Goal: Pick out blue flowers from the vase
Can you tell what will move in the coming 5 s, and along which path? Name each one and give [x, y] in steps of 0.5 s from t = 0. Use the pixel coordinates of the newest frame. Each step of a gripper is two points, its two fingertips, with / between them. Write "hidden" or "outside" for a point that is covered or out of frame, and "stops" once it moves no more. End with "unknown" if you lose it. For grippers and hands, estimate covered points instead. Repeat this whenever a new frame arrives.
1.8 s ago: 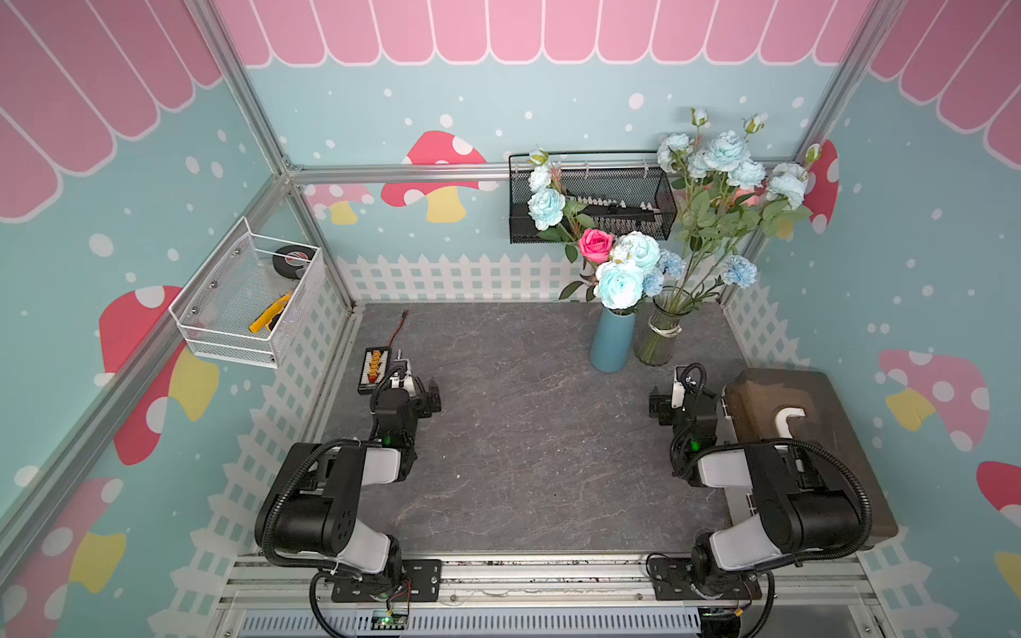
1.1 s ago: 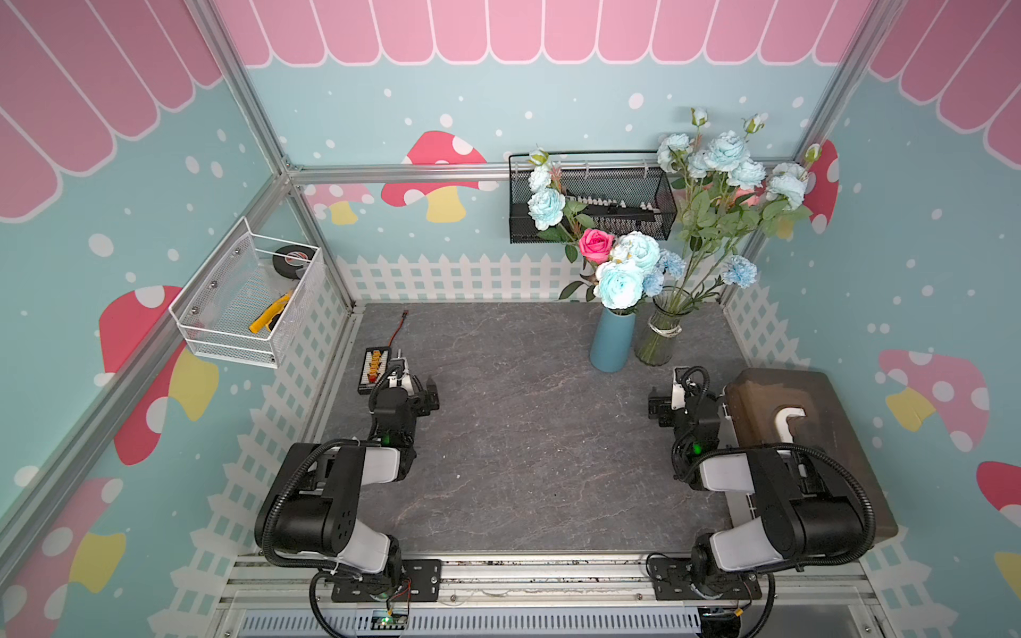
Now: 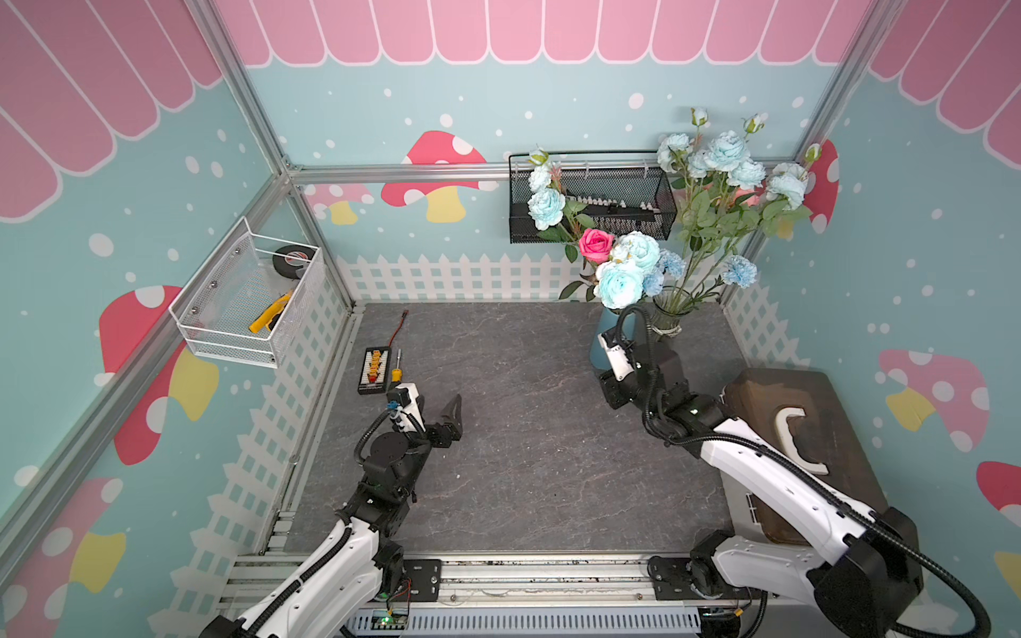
teal vase: [613, 338] [613, 338] [611, 338] [613, 338] [613, 338] [613, 338] [614, 339] [614, 340] [610, 343] [600, 351] [560, 388]
light blue rose stem: [622, 281] [622, 276] [627, 250] [627, 236] [617, 226] [615, 221] [614, 216] [605, 217] [600, 220] [590, 226] [560, 244]
blue carnation: [659, 281] [659, 281] [659, 280] [659, 279] [659, 278] [660, 279] [661, 282] [658, 286] [653, 290] [643, 297] [603, 319]
robot's right gripper: [594, 371]/[614, 361] [576, 336]/[592, 327] [596, 310]/[612, 304] [599, 315]/[615, 309] [605, 314]/[620, 308] [605, 319]/[617, 313] [607, 317]/[614, 313] [600, 320]/[601, 319] [599, 329]/[600, 329] [586, 340]/[586, 339] [555, 369]/[555, 368]

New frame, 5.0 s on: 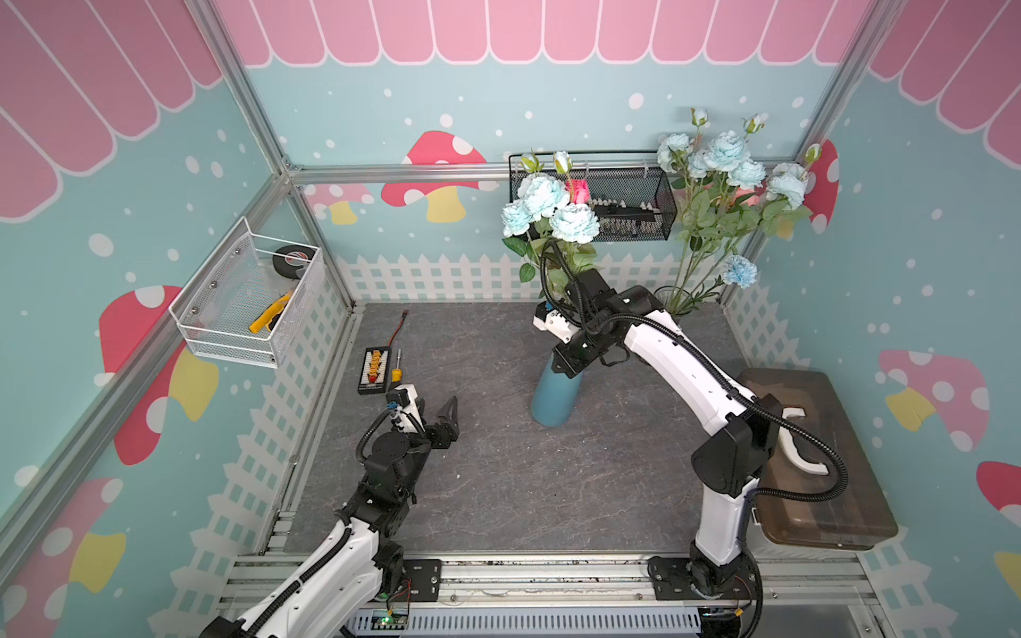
teal vase: [560, 388] [544, 407] [528, 426] [520, 435] stops
light blue rose stem: [560, 244] [515, 271] [471, 297] [447, 309] [447, 308] [432, 324] [426, 340] [416, 352] stops
blue carnation: [603, 319] [578, 334] [554, 350] [542, 356] [544, 354] [552, 360] [552, 367] stops
robot's left gripper: [425, 400]/[455, 399] [425, 400]/[455, 399] [424, 400]/[455, 399] [425, 400]/[455, 399] [425, 400]/[455, 399] [425, 400]/[456, 399] [425, 400]/[455, 399] [438, 401]/[469, 404] [442, 404]/[473, 411] stops
robot's right gripper: [555, 369]/[555, 368] [538, 400]/[539, 399] [522, 417]/[522, 417] [510, 423]/[511, 422] [501, 418]/[505, 410] [502, 411]/[508, 401] [520, 405]/[525, 393] [519, 431]/[521, 425] [494, 437]/[497, 431] [487, 416]/[494, 404] [475, 396]/[481, 386]

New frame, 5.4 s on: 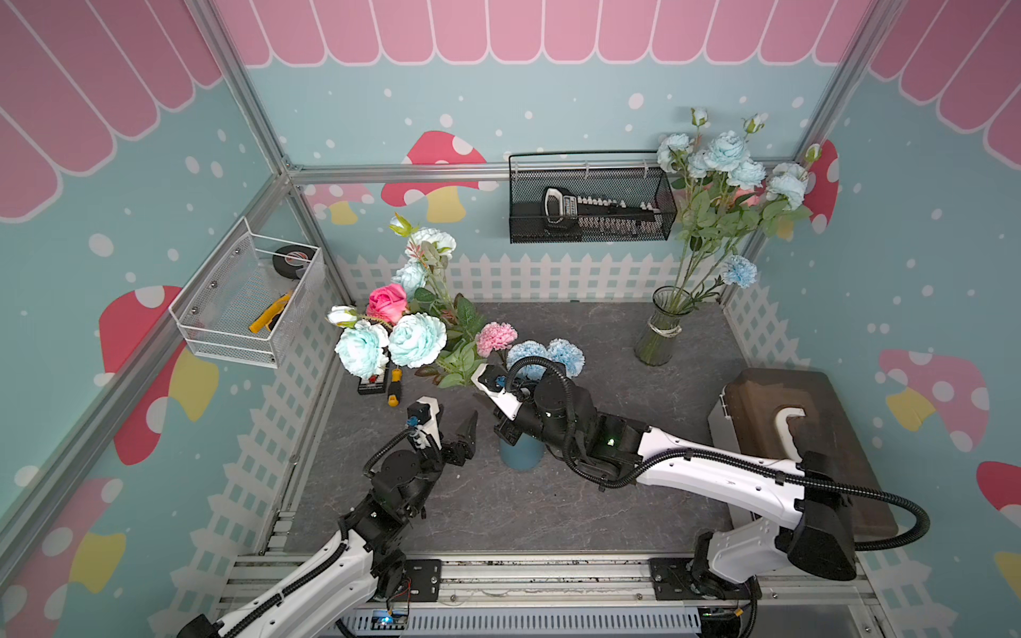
light blue rose stem: [418, 351] [423, 345] [425, 330] [423, 306] [428, 271] [454, 225] [486, 192] [540, 212] [594, 231] [635, 255] [616, 293]
robot's right gripper: [475, 395]/[481, 387] [479, 390]/[480, 389] [480, 388]/[481, 387] [479, 364]/[479, 363] [480, 342]/[480, 341] [488, 325]/[488, 324] [514, 309]/[515, 308] [575, 316]/[576, 315] [600, 332]/[600, 331] [624, 335]/[624, 334] [613, 352]/[613, 352]

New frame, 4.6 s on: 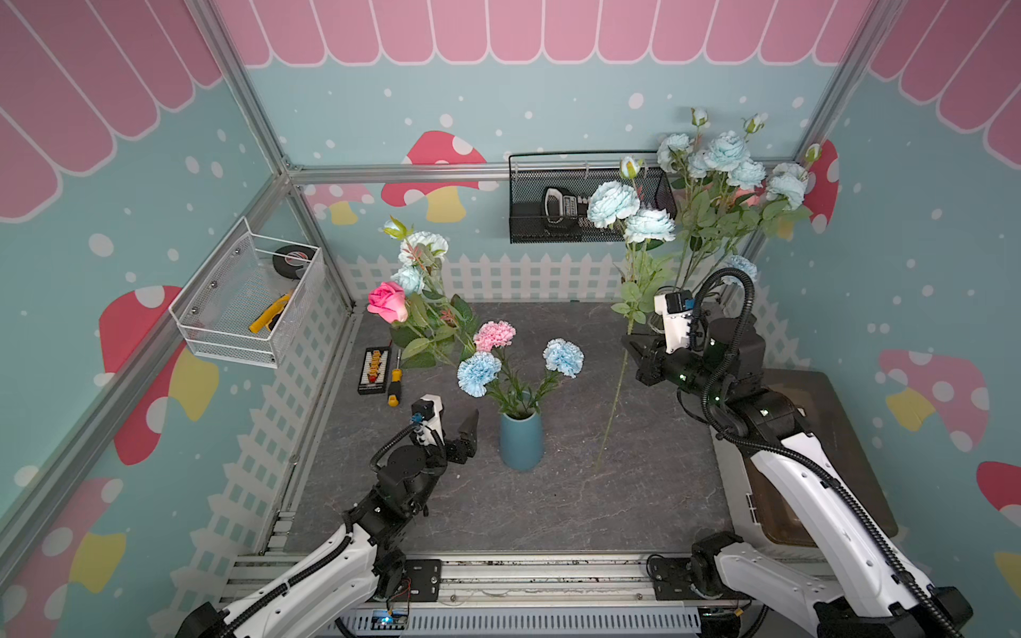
light blue rose stem: [633, 263] [612, 301] [596, 329] [586, 347] [578, 357] stops
robot's right gripper: [623, 338]/[624, 338] [609, 357]/[609, 357] [594, 368]/[594, 368] [587, 382]/[588, 382] [582, 387]/[582, 387] [580, 388]/[582, 388] [581, 392]/[585, 393] [593, 385]/[600, 386] [603, 396]/[611, 394] [597, 399]/[620, 390] [573, 423]/[584, 410]

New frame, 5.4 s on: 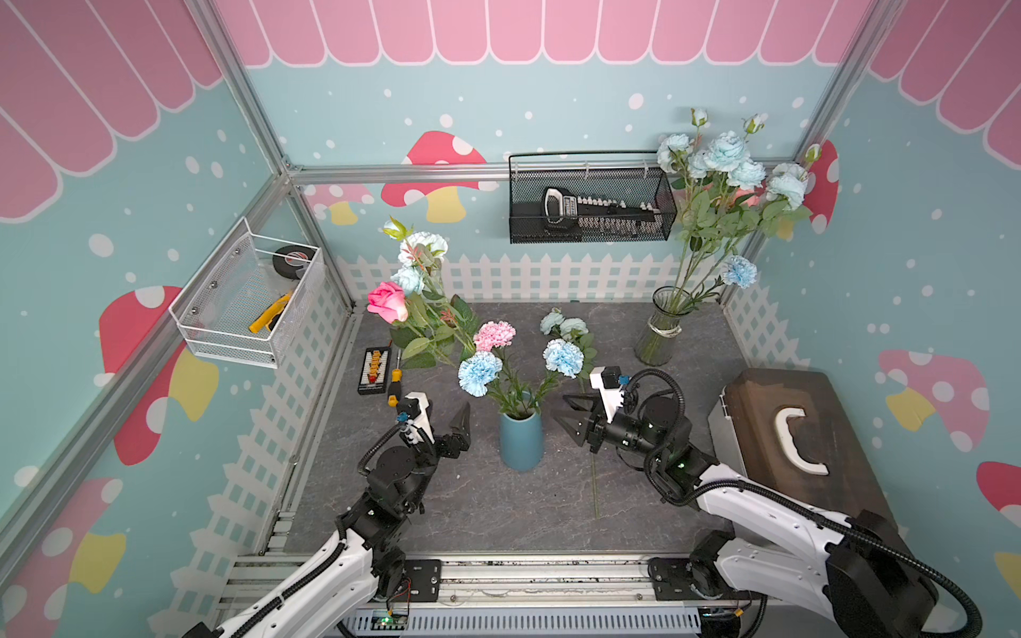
blue carnation: [555, 370] [554, 368] [549, 365] [545, 362] [543, 356] [544, 346] [545, 340] [540, 349] [536, 357] stops
robot's right gripper: [552, 411]/[561, 399] [538, 406]/[547, 394] [531, 401]/[538, 390] [528, 397]/[537, 386] [524, 389]/[532, 380] [528, 383]/[529, 381] [534, 360]/[534, 359] [524, 378]/[528, 373] [547, 388]/[559, 372] [537, 414]/[550, 400] [528, 407]/[541, 393]

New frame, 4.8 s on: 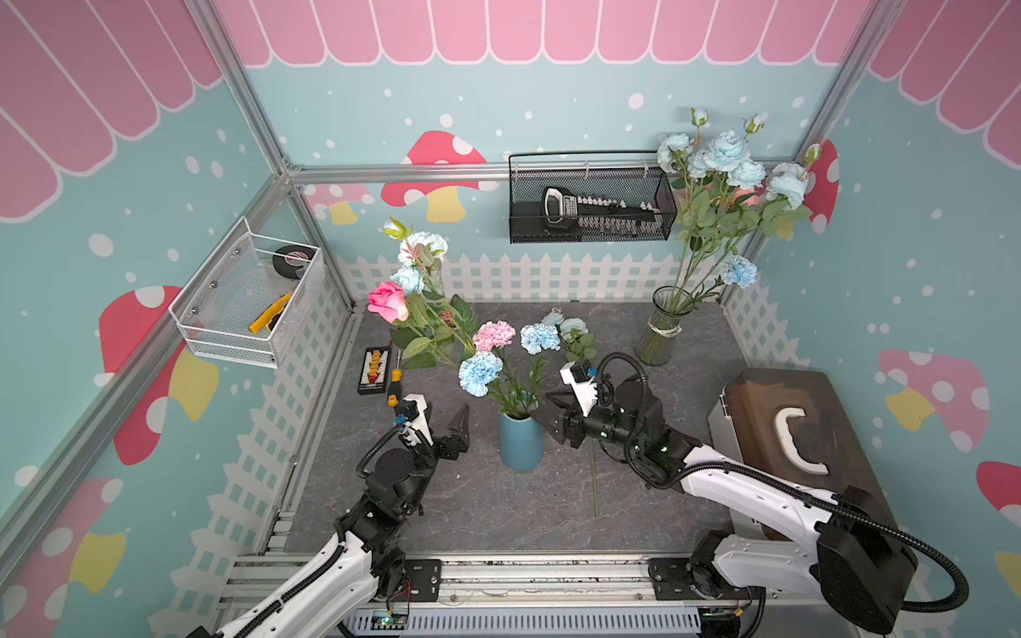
blue carnation: [536, 357] [536, 357] [545, 341] [553, 324] [587, 302] [630, 296] [615, 314] [579, 348] [566, 364] [557, 365] [557, 367]
robot's right gripper: [532, 413]/[545, 398] [524, 402]/[534, 392] [526, 389]/[527, 388] [532, 371]/[533, 370] [565, 342]/[566, 341] [612, 340]/[612, 339] [598, 362]/[599, 361] [579, 384]/[579, 384] [566, 395]/[567, 395] [557, 387]/[558, 387] [558, 381]/[565, 381]

